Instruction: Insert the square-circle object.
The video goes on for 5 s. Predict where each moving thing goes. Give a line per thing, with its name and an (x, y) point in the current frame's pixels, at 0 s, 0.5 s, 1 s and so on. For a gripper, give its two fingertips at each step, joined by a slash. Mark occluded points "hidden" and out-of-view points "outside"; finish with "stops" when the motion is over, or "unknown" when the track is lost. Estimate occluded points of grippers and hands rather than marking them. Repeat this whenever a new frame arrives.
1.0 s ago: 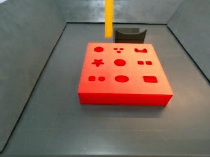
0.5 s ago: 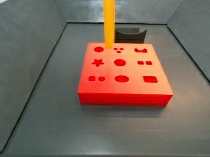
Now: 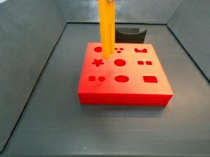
yellow two-pronged square-circle peg: (107, 20) (104, 29) (102, 33) (101, 38) (99, 42) (96, 46) (95, 50) (96, 51) (95, 51) (92, 54) (91, 66)
red block with shaped holes: (123, 71) (123, 71) (123, 71) (123, 71) (123, 71) (123, 71) (123, 71) (123, 71) (123, 71) (121, 71) (118, 73)
white robot gripper with metal fingers: (112, 1)/(103, 0) (108, 13)/(100, 11) (105, 19)/(100, 17) (101, 25)/(100, 22) (98, 30)/(99, 27) (95, 35)/(96, 32) (94, 40)/(94, 36) (95, 40)/(95, 37) (94, 40)/(95, 37) (91, 44)/(92, 40) (89, 57)/(91, 53)

